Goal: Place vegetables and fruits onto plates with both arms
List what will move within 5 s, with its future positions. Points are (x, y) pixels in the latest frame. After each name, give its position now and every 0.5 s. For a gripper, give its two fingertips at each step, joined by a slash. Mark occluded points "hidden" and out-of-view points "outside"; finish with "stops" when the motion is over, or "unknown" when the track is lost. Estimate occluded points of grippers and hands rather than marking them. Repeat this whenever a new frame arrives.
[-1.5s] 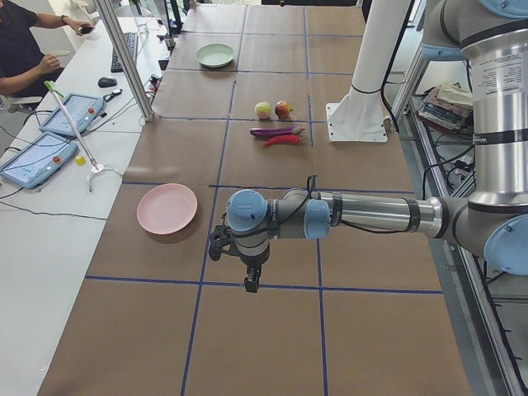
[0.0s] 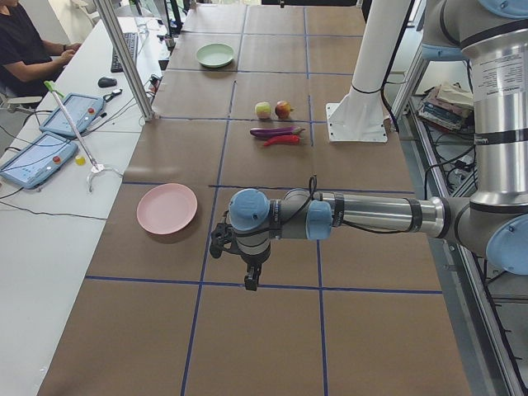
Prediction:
red pomegranate: (283, 109) (283, 109) (283, 109) (283, 109) (283, 109) (283, 109) (282, 110) (282, 110) (282, 109) (276, 93) (257, 74)
robot's left gripper: (255, 284)/(261, 255) (252, 282)/(259, 253) (251, 280)/(258, 252) (248, 279)/(257, 250) (247, 278)/(256, 249) (244, 275)/(254, 247) (245, 274)/(254, 247) stops
robot's right gripper: (282, 10)/(279, 5) (282, 15)/(279, 10) (278, 26)/(276, 22) (272, 46)/(273, 43) (280, 81)/(281, 75) (279, 104)/(280, 95) (280, 115)/(280, 103) (283, 115)/(282, 103) (286, 117)/(285, 105) (279, 101)/(278, 91) (261, 74)/(261, 64)

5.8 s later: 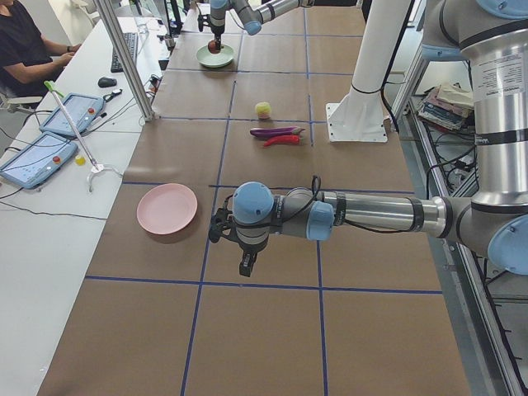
red pomegranate: (214, 47) (214, 53) (214, 58) stops
yellow-green peach: (263, 110) (263, 110) (263, 110) (263, 110) (263, 110) (263, 110) (262, 110) (262, 110) (251, 95) (231, 66) (221, 53)
robot's right gripper: (217, 53)/(217, 43) (221, 54)/(220, 43) (247, 67)/(246, 58) (265, 92)/(265, 82) (266, 101)/(263, 91) (265, 108)/(261, 96) (266, 113)/(261, 101) (265, 118)/(261, 107) (262, 108)/(259, 100) (238, 75)/(236, 66) (218, 48)/(217, 39)

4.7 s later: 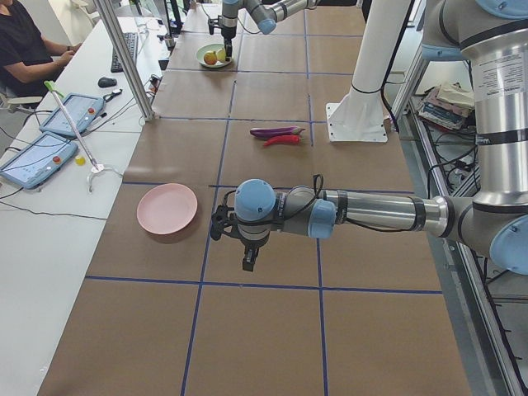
yellow-green peach: (223, 54) (219, 52) (215, 50) (213, 49) stops
purple eggplant: (276, 132) (276, 132) (276, 132) (276, 132) (276, 132) (276, 132) (276, 132) (275, 131) (254, 134) (204, 163) (155, 191)
robot's left gripper: (250, 264)/(257, 235) (251, 262)/(257, 233) (248, 259)/(254, 230) (238, 221)/(242, 195) (244, 164)/(244, 143) (255, 133)/(256, 117) (259, 139)/(262, 126) (265, 139)/(267, 128) (245, 130)/(246, 124) (190, 156)/(188, 149) (152, 200)/(148, 194)
robot's right gripper: (227, 62)/(225, 54) (218, 45)/(216, 37) (218, 48)/(216, 39) (223, 42)/(220, 34) (234, 33)/(231, 27) (247, 25)/(243, 21) (249, 24)/(245, 20) (249, 25)/(245, 20) (249, 24)/(245, 20) (251, 24)/(248, 20) (253, 23)/(249, 19)

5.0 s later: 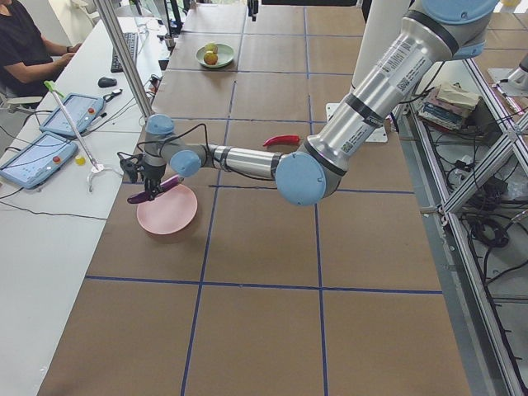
purple eggplant: (155, 191) (159, 205) (161, 214) stops
red chili pepper: (282, 139) (282, 139) (282, 139) (282, 139) (282, 139) (282, 139) (278, 139) (256, 134) (232, 138) (206, 167) (179, 196)
robot's left gripper: (153, 199)/(149, 193) (147, 212)/(139, 201) (164, 191)/(153, 173) (219, 152)/(213, 135) (272, 133)/(269, 118) (289, 140)/(289, 127) (289, 145)/(289, 133) (278, 138)/(279, 134) (234, 138)/(232, 134) (191, 174)/(187, 170) (173, 203)/(170, 199)

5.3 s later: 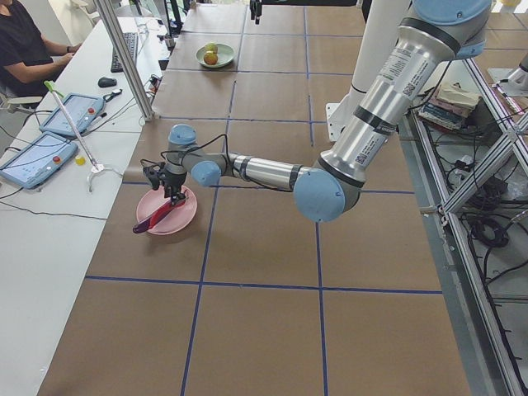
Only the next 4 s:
robot's left gripper: (172, 206)/(168, 199) (182, 191)/(173, 173) (212, 182)/(209, 162) (227, 226)/(237, 204) (239, 261)/(250, 234) (245, 275)/(257, 248) (251, 278)/(261, 250) (250, 281)/(260, 252) (251, 288)/(260, 259)
robot's right gripper: (257, 26)/(252, 22) (257, 26)/(253, 22) (253, 16)/(252, 10) (257, 8)/(257, 2) (267, 6)/(268, 1) (270, 7)/(271, 1) (271, 9)/(272, 3) (275, 11)/(274, 5) (276, 13)/(275, 7)

